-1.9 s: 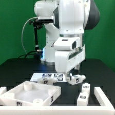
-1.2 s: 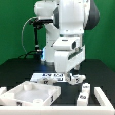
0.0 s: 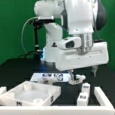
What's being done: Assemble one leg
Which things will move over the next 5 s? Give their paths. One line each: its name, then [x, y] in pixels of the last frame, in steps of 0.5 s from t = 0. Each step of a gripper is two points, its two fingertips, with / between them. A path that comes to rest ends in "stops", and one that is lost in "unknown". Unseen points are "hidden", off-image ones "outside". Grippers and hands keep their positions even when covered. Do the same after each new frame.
white table leg with tags: [86, 89] [86, 89] [86, 89] [87, 86] [88, 82] [89, 79] [86, 79] [89, 79] stops
gripper: [76, 80]/[92, 77] [80, 88]/[96, 85] [81, 90]/[93, 87] [84, 88]/[91, 87] [87, 78]/[93, 77] [87, 78]/[93, 78] [83, 78]/[89, 77] [87, 79]/[93, 78] [82, 77]/[94, 76] [79, 73]/[94, 71] [78, 76]/[95, 74]

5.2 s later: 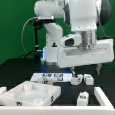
white table leg with tags: [83, 100] [83, 100] [83, 100] [83, 100] [83, 100] [82, 96] [81, 88] [83, 80] [74, 71] [71, 68] [66, 72]
gripper: [78, 77]/[95, 75] [76, 81]/[93, 78] [73, 89]/[92, 87] [71, 96]/[90, 95] [72, 101]/[91, 101] [75, 102]/[87, 101] [76, 84]/[84, 84] [79, 81]/[87, 81] [66, 69]/[73, 68] [68, 69]/[75, 69] [61, 72]/[67, 72]

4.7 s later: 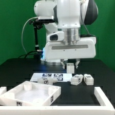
white table leg with tags: [70, 68] [64, 74] [62, 78] [63, 79] stops
gripper: [66, 69]/[73, 69] [58, 76]/[64, 76] [59, 79]/[65, 79] [60, 79]/[66, 79] [53, 68]/[68, 67] [54, 70]/[69, 69] [43, 73]/[57, 70] [42, 74]/[55, 71] [35, 86]/[48, 82] [35, 87]/[48, 83] [36, 92]/[46, 88]

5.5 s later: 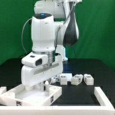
white square tabletop: [32, 95] [35, 95] [39, 95] [42, 95] [48, 95] [59, 96] [70, 97] [76, 98] [78, 98] stops
gripper: [43, 90]/[45, 89] [46, 89]/[47, 89] [45, 89]/[46, 89] [54, 87]/[54, 87] [55, 87]/[55, 87] [62, 89]/[62, 88] [65, 90]/[65, 89] [75, 91]/[75, 91] [75, 94]/[74, 89] [74, 86]/[76, 80] [83, 81]/[92, 76]

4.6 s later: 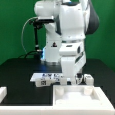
white table leg with tags: [89, 79] [89, 79] [89, 79] [89, 79] [89, 79] [89, 79] [89, 79] [89, 79] [89, 79] [90, 78] [90, 75]
gripper: [75, 84]/[79, 78] [82, 81]/[93, 77] [87, 78]/[102, 75] [90, 78]/[104, 75] [87, 77]/[102, 75] [86, 77]/[100, 76] [86, 80]/[100, 78] [86, 80]/[101, 79] [85, 80]/[98, 79] [88, 80]/[96, 79] [90, 71]/[97, 70]

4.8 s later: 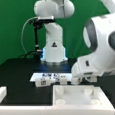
white table leg with tags: [91, 77] [89, 72] [88, 70] [88, 75] [92, 79] [97, 83] [98, 86] [96, 88] [98, 89] [97, 89] [96, 91]
gripper: [90, 77]/[97, 76] [89, 70]/[96, 68] [84, 65]/[92, 64] [84, 69]/[92, 68] [82, 69]/[89, 69] [92, 75]/[100, 74] [91, 78]/[99, 76] [91, 79]/[99, 78] [94, 80]/[102, 79] [93, 80]/[101, 80] [92, 83]/[100, 82]

